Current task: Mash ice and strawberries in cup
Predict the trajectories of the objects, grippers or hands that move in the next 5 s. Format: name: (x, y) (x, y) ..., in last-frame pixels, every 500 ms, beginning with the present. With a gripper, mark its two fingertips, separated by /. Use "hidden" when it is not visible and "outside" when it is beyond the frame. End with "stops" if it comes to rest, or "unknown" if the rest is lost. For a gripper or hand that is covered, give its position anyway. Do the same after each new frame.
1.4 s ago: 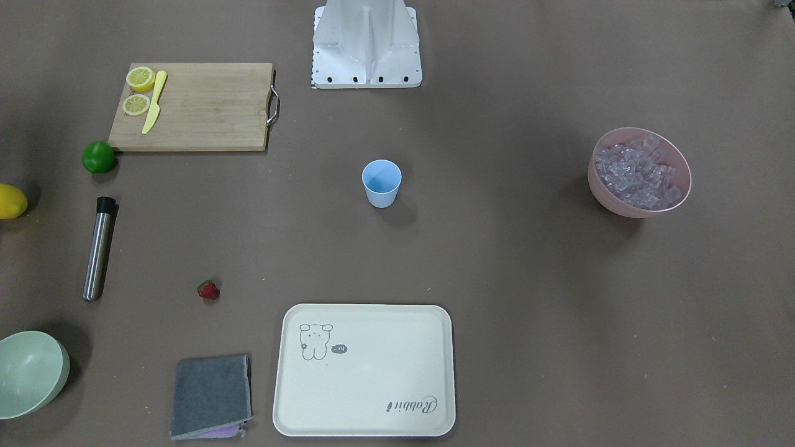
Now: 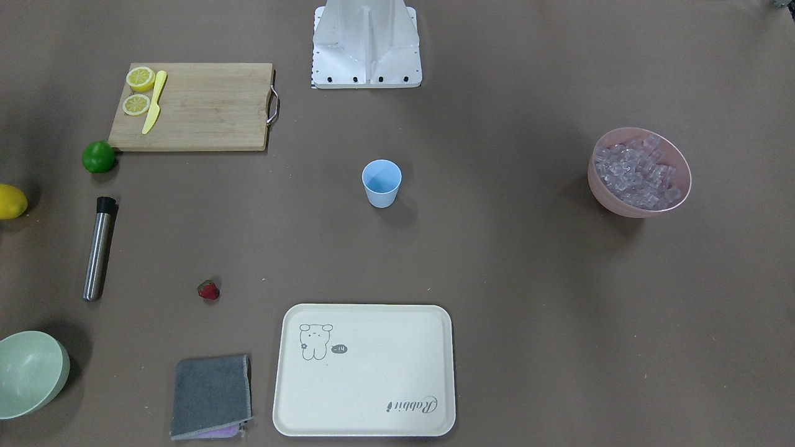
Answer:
robot's left gripper: outside outside outside outside outside (765, 248)/(707, 232) (689, 227)/(642, 204) (680, 204)/(639, 178) (664, 192)/(630, 163) (645, 183)/(622, 161) (642, 177)/(621, 156)

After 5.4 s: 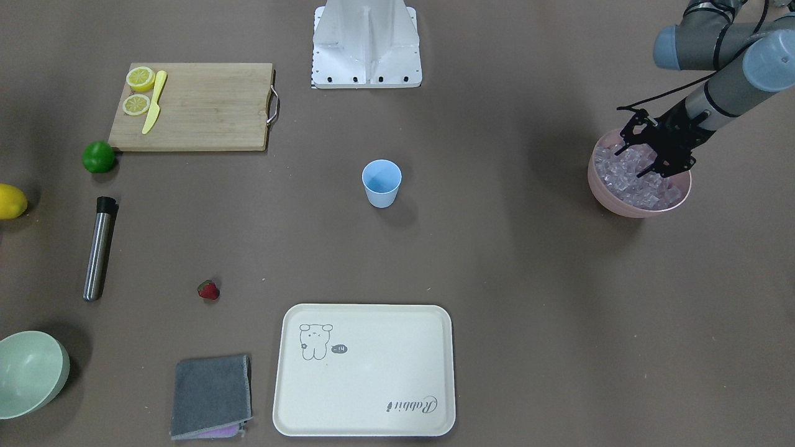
clear ice cube: (625, 166) (625, 166) (625, 166) (625, 166) (621, 167) (614, 178) (608, 190) (578, 193) (507, 180) (436, 167) (388, 164)
robot's left gripper: (637, 175)/(617, 154) (632, 172)/(619, 158) (636, 175)/(618, 157) (629, 171)/(622, 163) (623, 172)/(616, 164) (635, 180)/(627, 172) (628, 193)/(619, 184) (585, 203)/(575, 193) (486, 180)/(477, 170) (414, 162)/(406, 153) (387, 166)/(379, 157)

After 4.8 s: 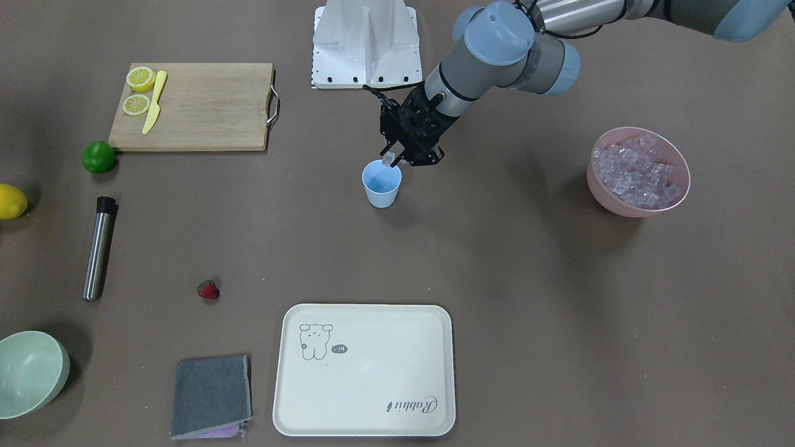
clear ice cube: (389, 159) (387, 173) (384, 187) stops
robot's left gripper: (392, 164)/(384, 155) (384, 167)/(376, 158) (383, 170)/(364, 148) (396, 185)/(366, 147) (488, 230)/(455, 188) (600, 243)/(563, 201) (668, 224)/(629, 185) (681, 206)/(646, 169) (664, 194)/(635, 158) (649, 195)/(623, 160) (642, 198)/(616, 165)

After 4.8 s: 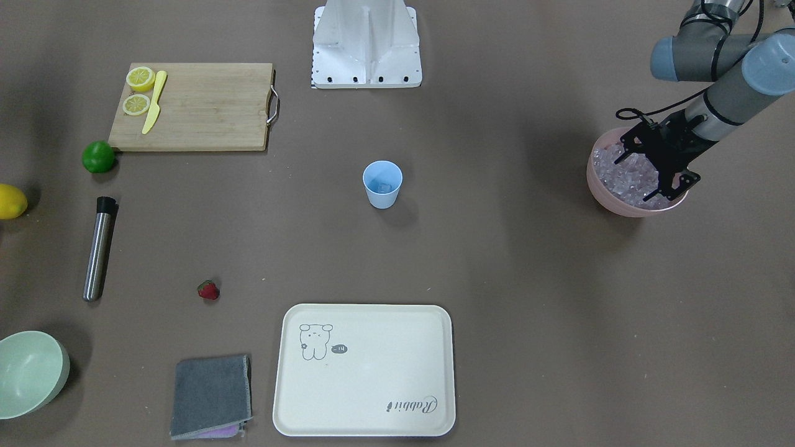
clear ice cube: (627, 180) (627, 180) (627, 180) (627, 180) (627, 178) (622, 180) (609, 188) (571, 189) (493, 176) (438, 165) (386, 154)
robot's left gripper: (643, 198)/(617, 164) (641, 197)/(616, 164) (637, 196)/(612, 163) (633, 197)/(610, 166) (625, 189)/(615, 176) (633, 187)/(623, 174) (625, 197)/(615, 182) (577, 202)/(565, 187) (493, 186)/(482, 171) (416, 164)/(405, 150) (390, 163)/(379, 150)

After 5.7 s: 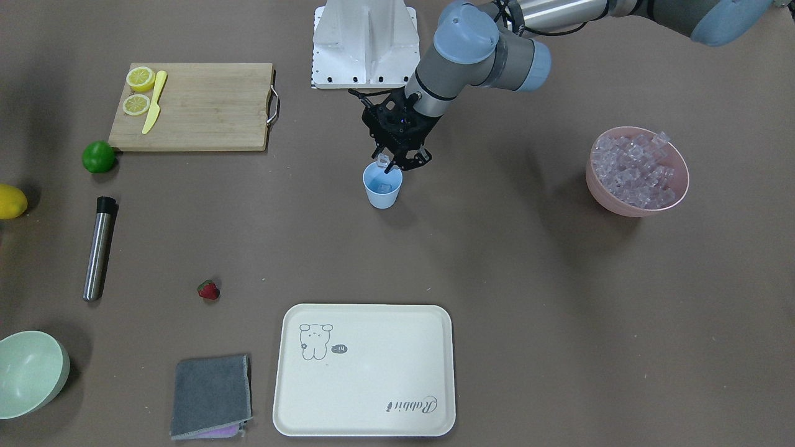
clear ice cube: (383, 161) (381, 185) stops
robot's left gripper: (386, 170)/(375, 158) (394, 178)/(368, 148) (453, 194)/(420, 156) (535, 212)/(502, 172) (623, 216)/(589, 177) (688, 206)/(655, 169) (706, 188)/(676, 153) (704, 171)/(676, 136) (691, 163)/(666, 128) (674, 158)/(654, 124) (671, 154)/(654, 125)

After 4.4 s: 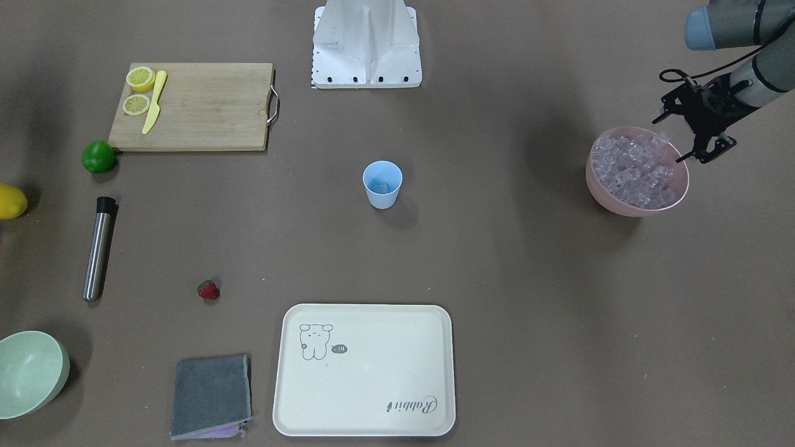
clear ice cube: (661, 139) (661, 139) (661, 139) (659, 140) (654, 141) (626, 146) (580, 154) (505, 154) (442, 154) (389, 155) (385, 161)
robot's left gripper: (676, 159)/(655, 124) (672, 154)/(654, 124) (670, 153)/(654, 125) (664, 151)/(652, 130) (656, 148)/(650, 136) (638, 155)/(632, 142) (594, 166)/(586, 153) (503, 163)/(495, 150) (433, 164)/(425, 151) (390, 167)/(381, 155) (385, 185)/(376, 173)

